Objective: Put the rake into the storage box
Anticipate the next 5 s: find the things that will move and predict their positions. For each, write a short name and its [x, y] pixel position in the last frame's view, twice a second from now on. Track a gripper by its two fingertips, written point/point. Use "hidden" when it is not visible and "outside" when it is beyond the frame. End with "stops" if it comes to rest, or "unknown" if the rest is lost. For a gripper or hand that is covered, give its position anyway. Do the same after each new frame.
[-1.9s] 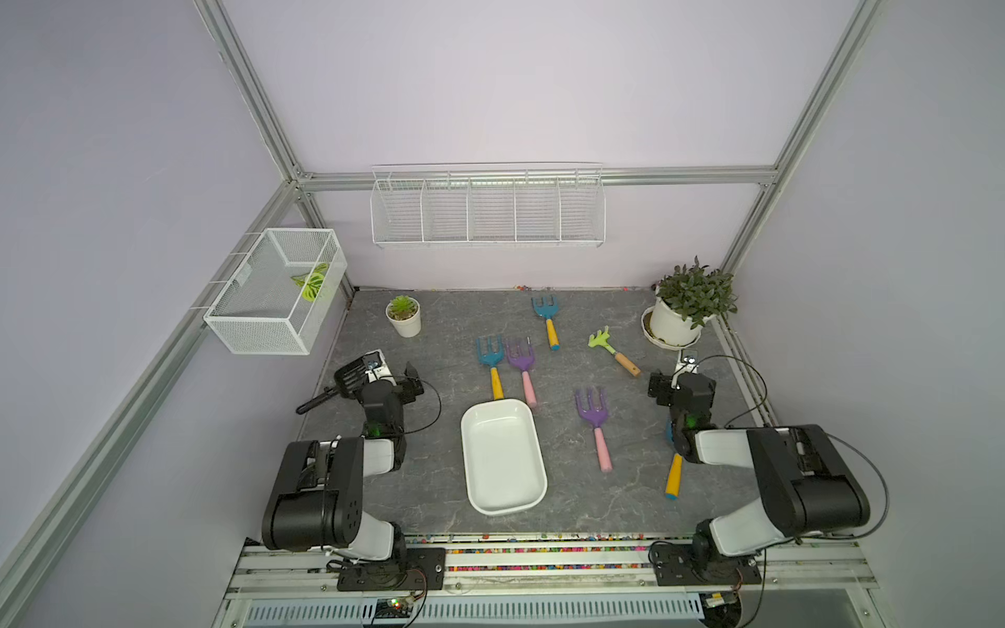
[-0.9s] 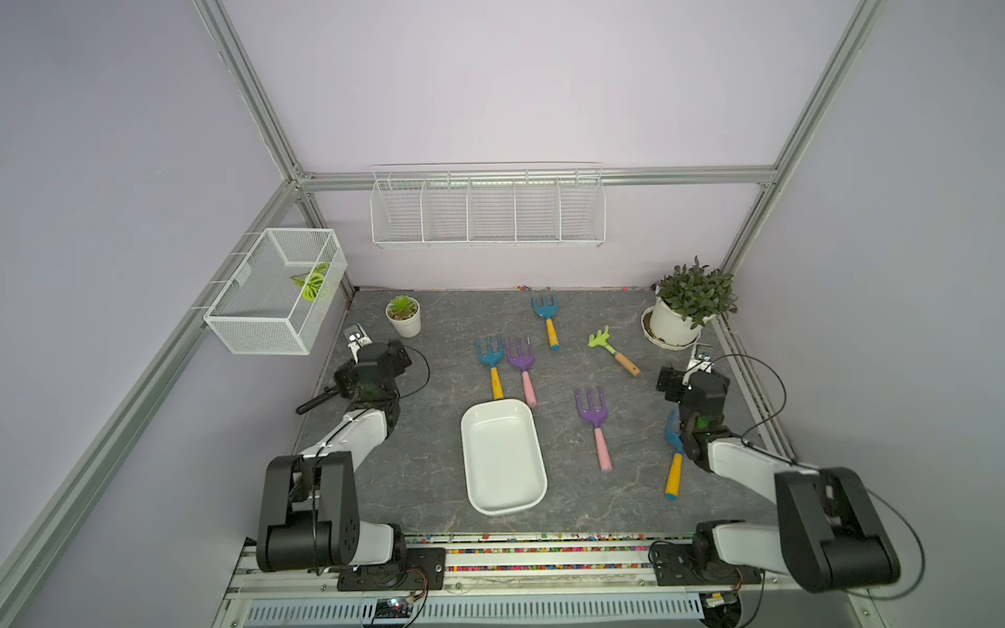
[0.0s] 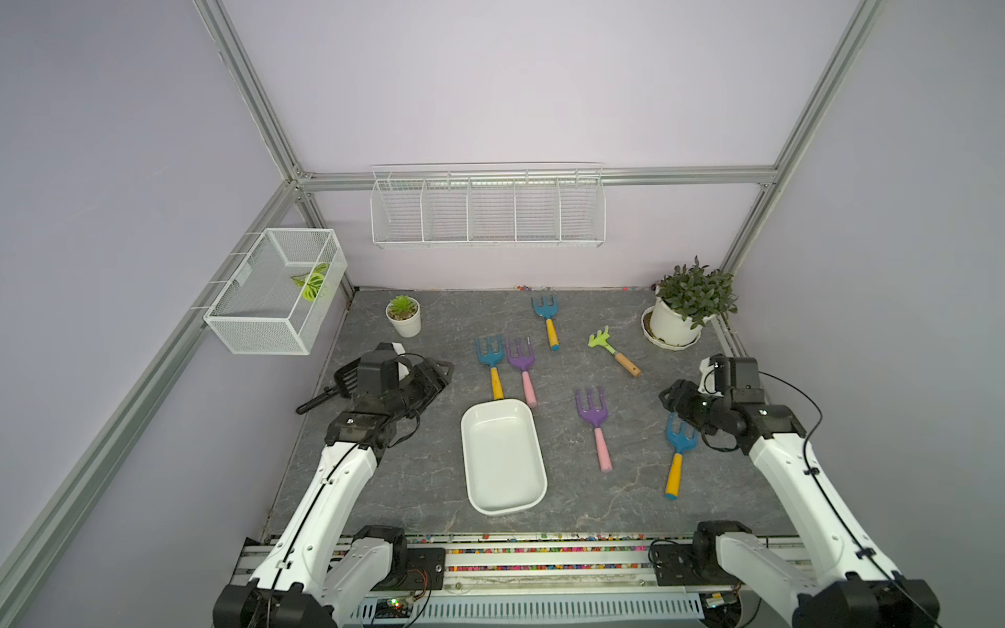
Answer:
purple rake with pink handle: [595, 425] [595, 425] [595, 425] [595, 425] [595, 425] [595, 425] [595, 425] [606, 415] [620, 402] [626, 379] [624, 360]
robot's left gripper: [435, 385]/[452, 366] [484, 378]/[505, 362] [510, 378]/[533, 362] [484, 387]/[508, 368] [473, 388]/[496, 367] [469, 394]/[492, 372] [468, 398]/[492, 376] [477, 398]/[499, 376] [502, 390]/[523, 371] [533, 374]/[550, 359] [553, 368]/[567, 355]
robot's right gripper: [662, 393]/[679, 406] [623, 426]/[641, 431] [608, 448]/[628, 449] [601, 450]/[619, 449] [596, 447]/[612, 446] [594, 451]/[609, 450] [594, 452]/[604, 451] [597, 448]/[606, 448] [616, 426]/[625, 428] [630, 410]/[637, 414] [614, 383]/[618, 388]

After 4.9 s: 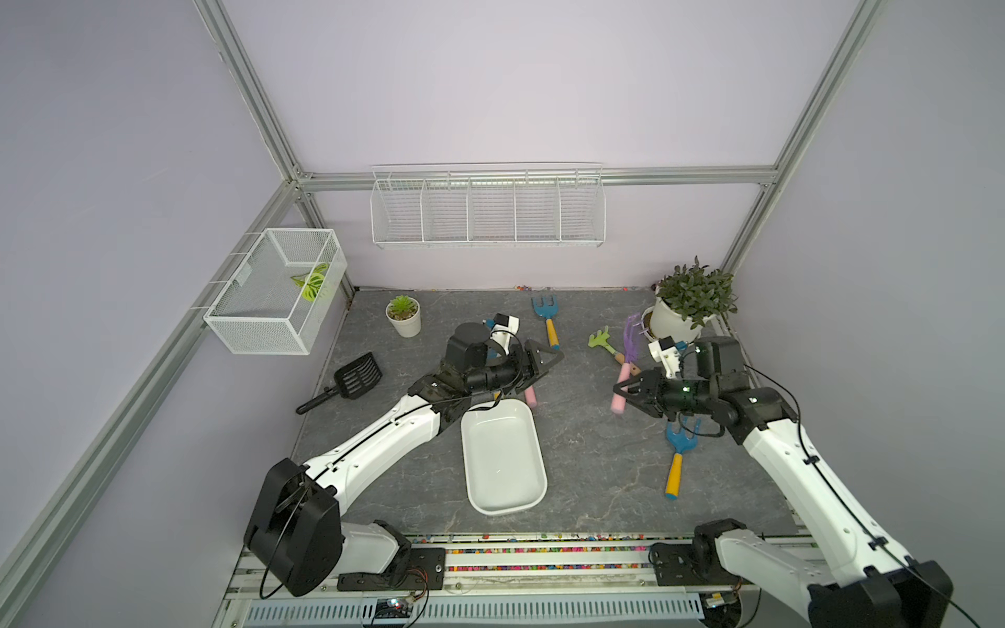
purple rake with pink handle: [627, 361] [613, 357] [604, 355] [609, 364] [600, 388] [594, 391] [595, 394] [592, 398] [561, 409] [527, 437] [515, 451]
robot's left gripper: [548, 370]/[563, 356] [575, 370]/[588, 357] [593, 364]/[603, 353] [585, 367]/[600, 357] [578, 367]/[592, 360] [578, 369]/[586, 365] [582, 371]/[583, 370] [579, 375]/[581, 375] [546, 374]/[547, 373] [506, 420]/[507, 420] [498, 429]/[499, 428]
robot's right gripper: [616, 388]/[621, 393] [606, 376]/[607, 381] [596, 385]/[597, 390] [602, 396]/[607, 400] [595, 418]/[602, 420] [591, 426]/[599, 426] [593, 429]/[601, 429] [599, 425]/[622, 424] [618, 406]/[646, 406] [607, 403]/[629, 407] [600, 405]/[621, 411]

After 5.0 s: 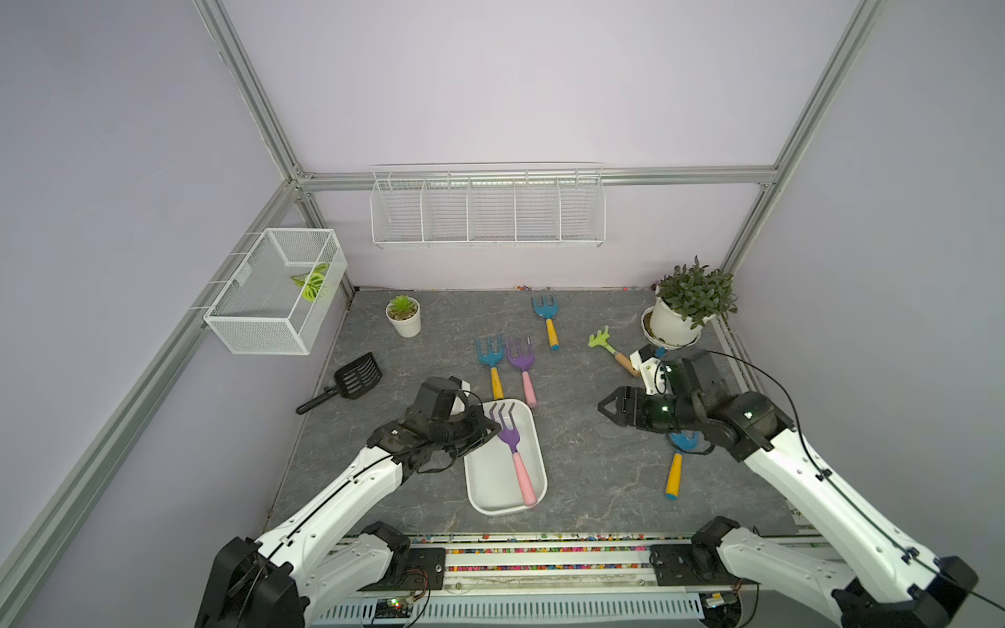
robot's left gripper: [498, 429]/[499, 428] [498, 421]/[500, 421] [502, 427]/[504, 426] [502, 435]/[503, 434] [478, 434]/[492, 427] [457, 403]/[474, 395] [470, 383]/[484, 373] [469, 394]/[484, 383] [475, 385]/[491, 378] [478, 377]/[494, 374] [487, 377]/[503, 374]
robot's right gripper: [600, 405]/[621, 411] [601, 406]/[621, 412] [597, 405]/[618, 411] [595, 403]/[616, 409] [587, 399]/[608, 404] [594, 397]/[615, 402] [628, 397]/[655, 404] [627, 405]/[652, 414] [597, 405]/[619, 414] [583, 400]/[604, 407] [587, 406]/[609, 413]

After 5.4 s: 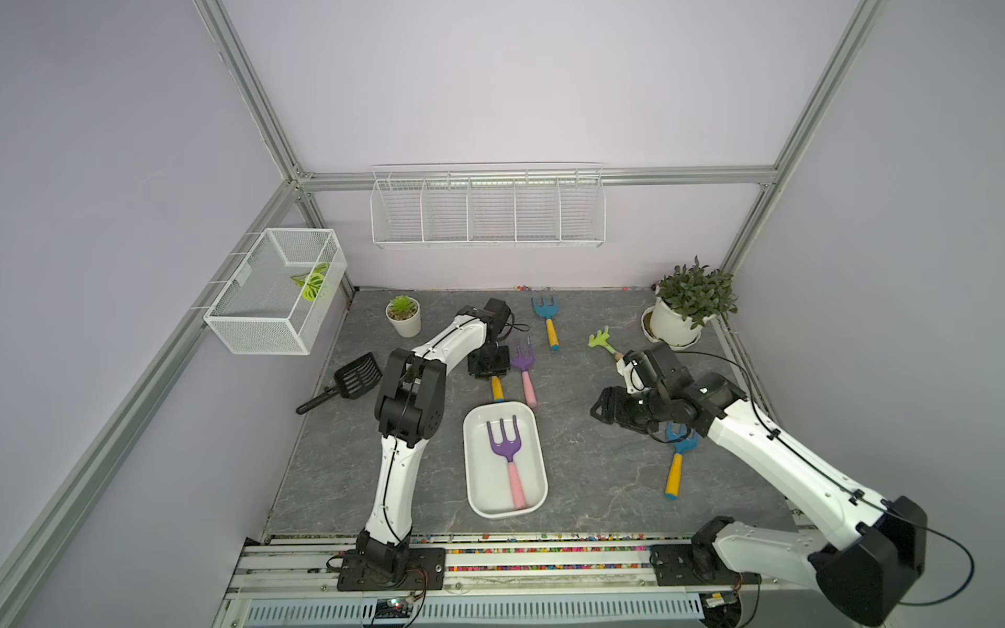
blue rake with yellow handle: [493, 366] [493, 367] [492, 363] [487, 342] [498, 360] [512, 391] [507, 396] [508, 400] [513, 400] [518, 399] [514, 410]
robot's left gripper: [490, 379]/[503, 377] [492, 380]/[500, 379] [490, 374]/[498, 374] [485, 353]/[493, 352] [497, 369]/[505, 367] [512, 401]/[520, 399] [506, 410]/[515, 408] [508, 415]/[516, 413] [508, 416]/[516, 414] [502, 412]/[519, 408] [467, 395]/[486, 386]
robot's right gripper: [591, 410]/[613, 417] [592, 414]/[615, 421] [595, 414]/[616, 421] [598, 414]/[618, 421] [599, 412]/[618, 419] [581, 387]/[591, 392] [535, 359]/[544, 364] [519, 362]/[528, 367] [515, 367]/[516, 367] [518, 365]/[519, 366] [531, 384]/[532, 385]

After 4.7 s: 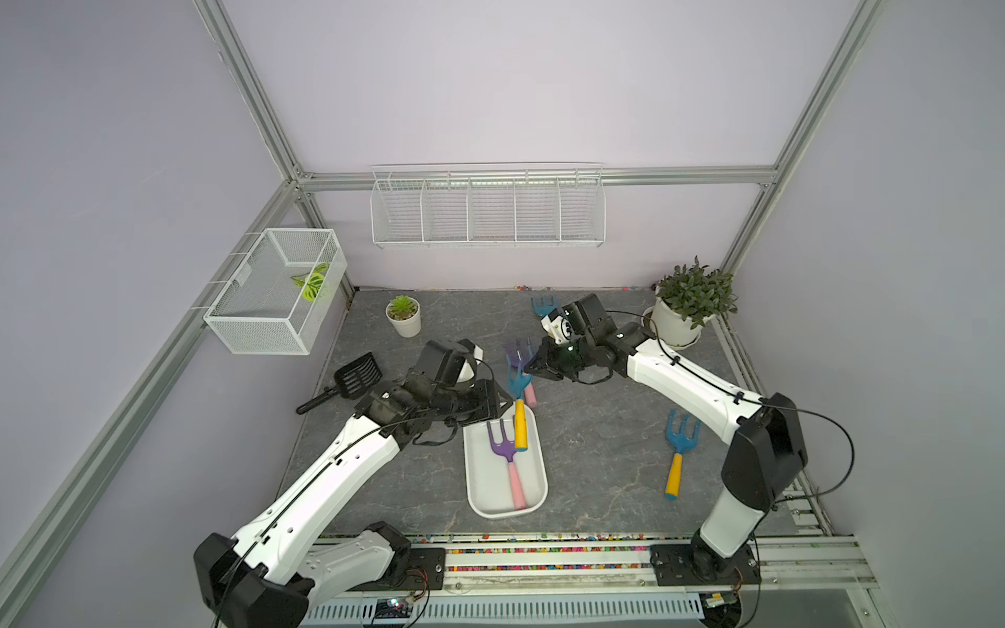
blue rake with yellow handle: [520, 399] [510, 418] [501, 437] [493, 454] stops
robot's left gripper: [493, 406]/[511, 401] [468, 396]/[486, 386] [469, 395]/[487, 383] [465, 399]/[482, 387] [459, 402]/[477, 389] [459, 403]/[477, 390] [459, 402]/[477, 389] [459, 402]/[476, 388] [461, 400]/[479, 386] [463, 400]/[482, 386] [472, 380]/[492, 366]
robot's right gripper: [525, 368]/[526, 369] [527, 395]/[528, 395] [507, 408]/[508, 408] [489, 421]/[490, 421] [488, 418]/[488, 418] [489, 418]/[490, 418] [486, 419]/[487, 419] [482, 423]/[488, 423] [484, 415]/[505, 414] [523, 390]/[552, 385] [595, 373]/[634, 372]

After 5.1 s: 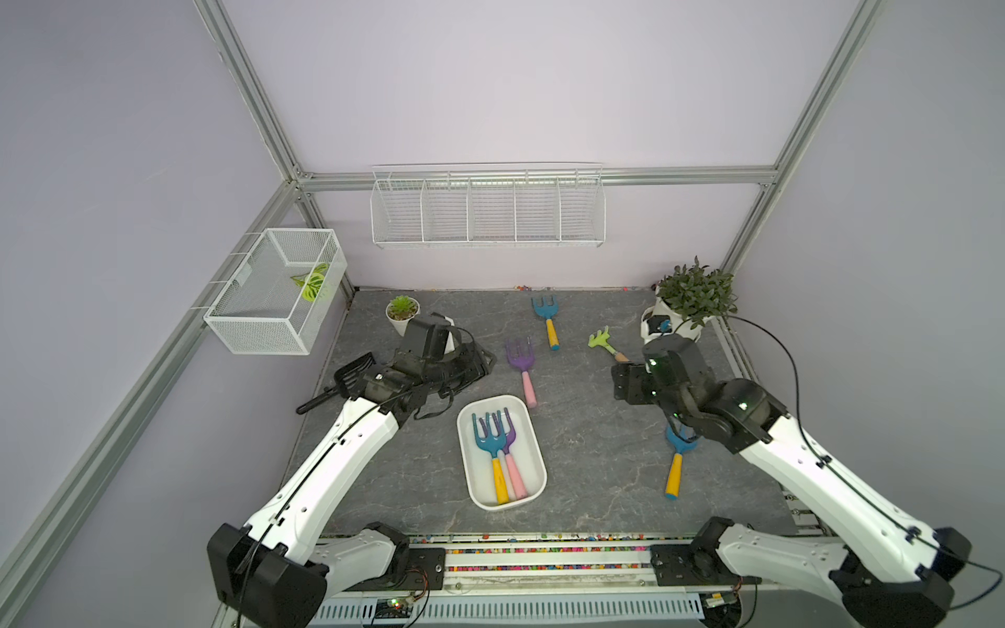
purple rake with pink handle: [525, 369] [525, 369] [525, 369] [525, 369] [525, 370] [525, 371] [526, 366] [530, 344] [531, 349] [531, 353] [526, 360]
robot's left gripper: [476, 371]/[495, 358] [500, 351]/[516, 343] [522, 363]/[540, 359] [518, 382]/[535, 379] [523, 377]/[537, 375] [524, 381]/[532, 381] [525, 377]/[533, 377] [532, 347]/[540, 346] [531, 356]/[539, 354] [529, 363]/[537, 360] [526, 371]/[534, 367]
robot's right gripper: [614, 369]/[651, 370] [633, 386]/[668, 388] [642, 406]/[677, 411] [635, 425]/[668, 432] [632, 428]/[662, 437] [633, 430]/[664, 440] [634, 431]/[664, 440] [633, 430]/[661, 439] [621, 424]/[647, 433] [571, 383]/[594, 391] [527, 385]/[548, 389]

